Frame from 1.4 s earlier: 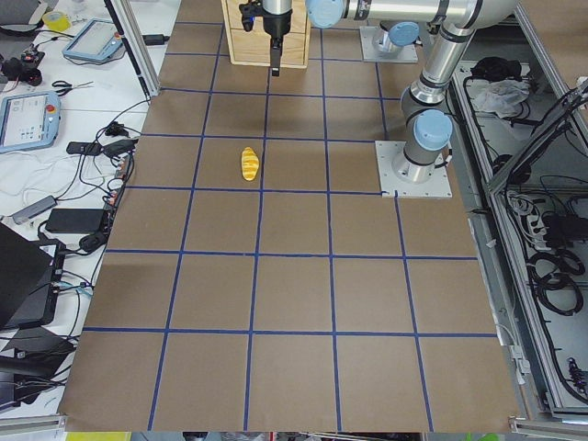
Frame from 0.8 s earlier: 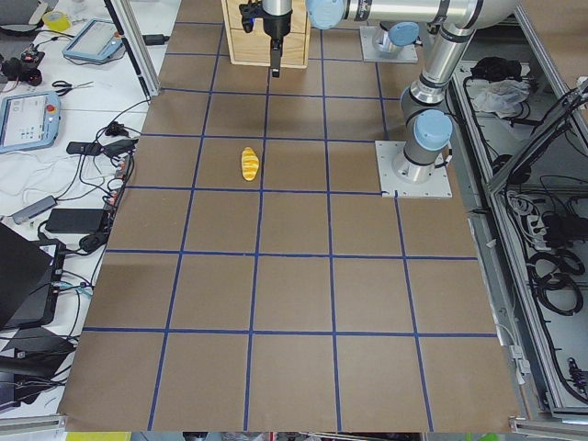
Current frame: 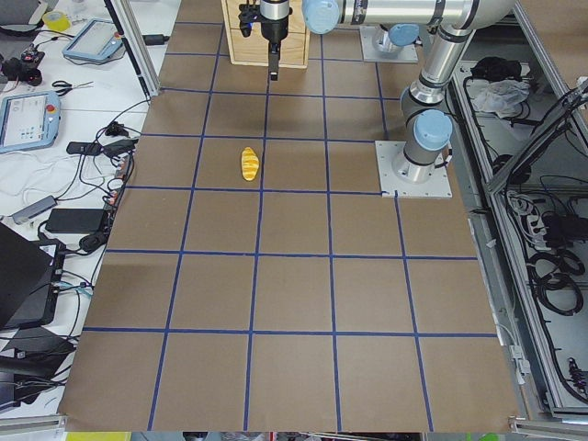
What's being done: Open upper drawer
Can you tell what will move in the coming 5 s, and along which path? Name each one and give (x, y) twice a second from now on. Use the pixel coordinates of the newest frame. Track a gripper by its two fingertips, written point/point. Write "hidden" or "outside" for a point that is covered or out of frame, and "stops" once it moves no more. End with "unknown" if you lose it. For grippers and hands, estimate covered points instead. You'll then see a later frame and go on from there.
robot's left gripper: (278, 81)/(278, 62) (276, 81)/(275, 61) (265, 72)/(264, 51) (263, 62)/(262, 40) (262, 48)/(260, 25) (266, 40)/(262, 17) (270, 36)/(266, 14) (272, 32)/(268, 9) (274, 29)/(270, 7) (273, 31)/(269, 9) (273, 34)/(268, 13)

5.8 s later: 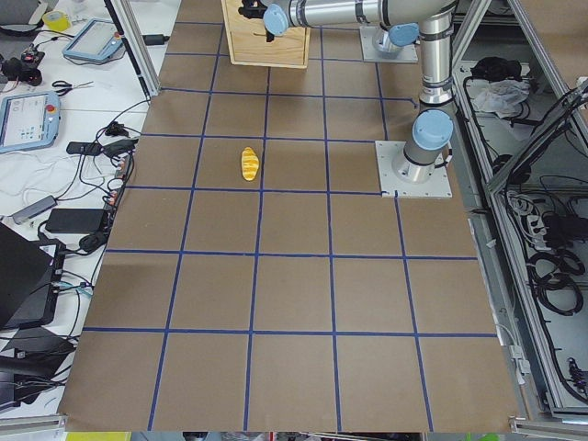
wooden drawer with black handle: (266, 15) (266, 16) (266, 17) (265, 18) (264, 22) (264, 27) (263, 30) (263, 33) stops
robot's left gripper: (270, 38)/(266, 17) (270, 37)/(265, 16) (268, 39)/(263, 19) (264, 44)/(259, 24) (261, 49)/(255, 29) (258, 52)/(252, 32) (255, 57)/(249, 37) (255, 62)/(249, 42) (255, 62)/(249, 42) (252, 56)/(246, 36) (246, 65)/(243, 45)

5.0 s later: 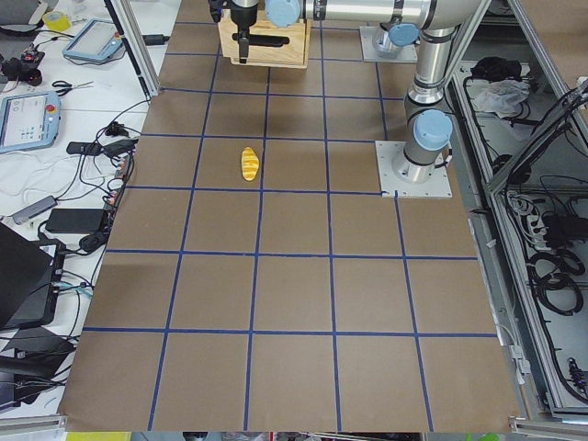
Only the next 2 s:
robot's left gripper: (246, 66)/(244, 45) (248, 89)/(249, 69) (259, 86)/(260, 66) (264, 75)/(264, 56) (266, 77)/(266, 58)

